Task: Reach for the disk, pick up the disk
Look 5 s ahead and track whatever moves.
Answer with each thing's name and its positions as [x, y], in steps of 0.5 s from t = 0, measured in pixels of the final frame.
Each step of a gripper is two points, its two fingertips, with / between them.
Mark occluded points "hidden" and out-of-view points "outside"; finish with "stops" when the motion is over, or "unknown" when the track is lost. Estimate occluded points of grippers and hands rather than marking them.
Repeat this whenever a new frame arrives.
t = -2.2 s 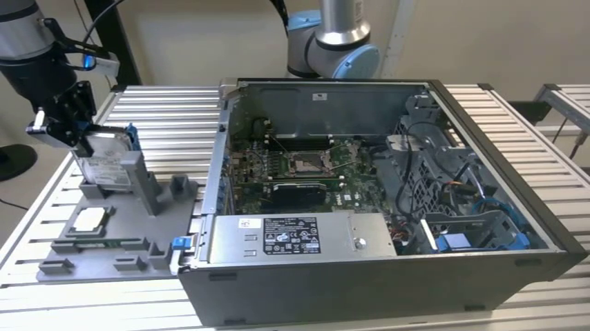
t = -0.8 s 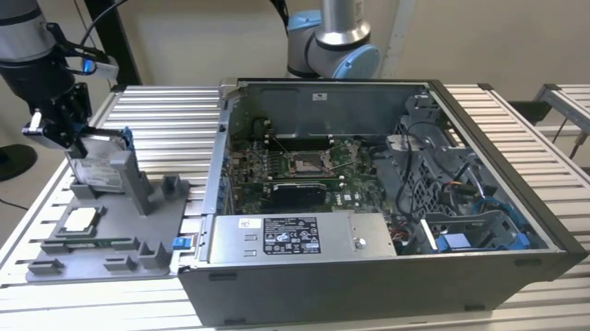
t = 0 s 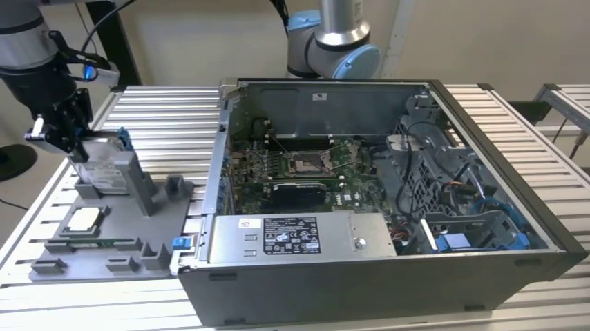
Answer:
hard disk in blue caddy: [107, 163] [107, 163] [107, 163] [107, 164] [107, 164] [107, 164] [105, 160] [102, 156] [99, 150] [93, 139] [88, 127]
black robot gripper: [80, 161]/[87, 150] [80, 162]/[87, 151] [81, 163]/[87, 152] [82, 165]/[88, 154] [82, 165]/[88, 154] [82, 165]/[88, 154] [80, 163]/[87, 152] [77, 159]/[84, 148] [73, 152]/[79, 141] [65, 140]/[72, 129] [57, 128]/[64, 117]

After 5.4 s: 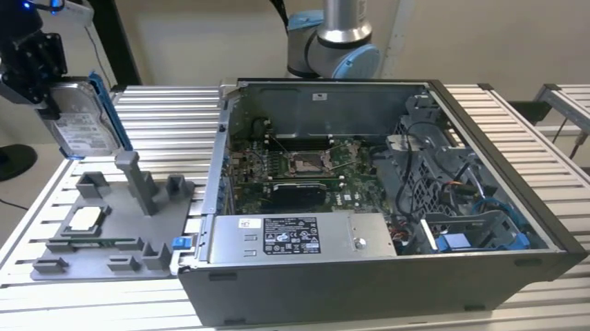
hard disk in blue caddy: [84, 118] [77, 105] [71, 92] [65, 79] [55, 61] [47, 45] [41, 33] [37, 25] [36, 24] [41, 24] [54, 24]
black robot gripper: [51, 118]/[58, 108] [43, 105]/[50, 94] [34, 91]/[42, 82] [26, 78]/[34, 69] [13, 57]/[23, 49] [5, 40]/[12, 32] [0, 30]/[6, 23] outside outside outside [10, 16]/[19, 9]

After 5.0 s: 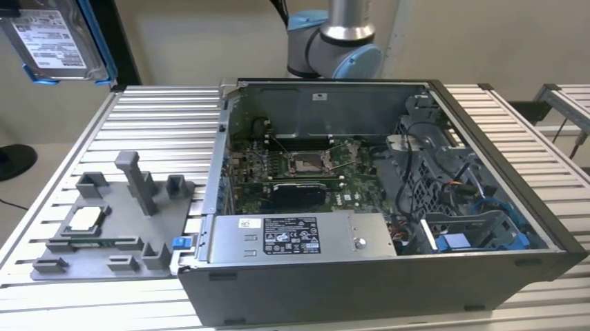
hard disk in blue caddy: [54, 24] [71, 24] [85, 24] [100, 24] [116, 24] [134, 24] [150, 24] [165, 24] [180, 24] [193, 24] [206, 24]
black robot gripper: [10, 16]/[19, 9] [29, 16]/[37, 9] [43, 16]/[52, 9] [62, 16]/[69, 9] [81, 16]/[88, 10] [100, 17]/[107, 10] [118, 17]/[124, 10] [135, 17]/[140, 10] [152, 17]/[156, 10] [167, 17]/[171, 10] [180, 17]/[184, 10]

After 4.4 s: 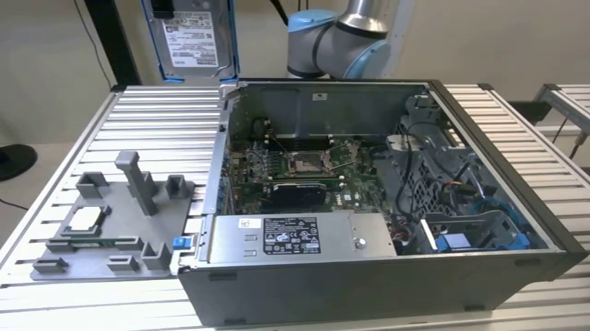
hard disk in blue caddy: [191, 24] [203, 24] [221, 24] [236, 25] [253, 25] [272, 25] [290, 25] [305, 25] [320, 25] [335, 26] [350, 26]
black robot gripper: [164, 17]/[169, 10] [177, 17]/[181, 10] [196, 17]/[199, 10] [212, 17]/[215, 11] [230, 17]/[233, 11] [250, 17]/[251, 11] [269, 17]/[270, 11] [285, 18]/[285, 11] [300, 18]/[300, 12] [316, 18]/[315, 12] [332, 18]/[330, 12]

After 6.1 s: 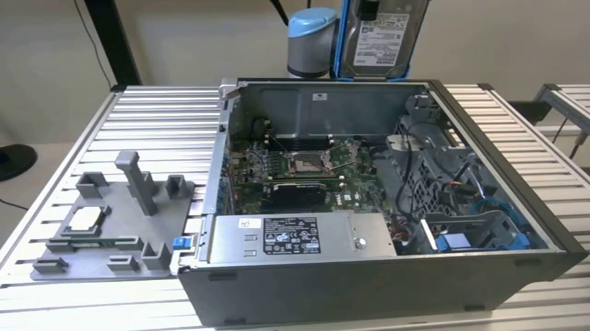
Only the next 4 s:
hard disk in blue caddy: [383, 26] [396, 26] [409, 26] [414, 26] [417, 26] [420, 27] [422, 27] stops
black robot gripper: [367, 18]/[364, 12] [380, 19]/[377, 12] [394, 19]/[390, 13] [399, 19]/[395, 13] [402, 19]/[398, 13] [405, 19]/[401, 13] [407, 20]/[404, 13] stops

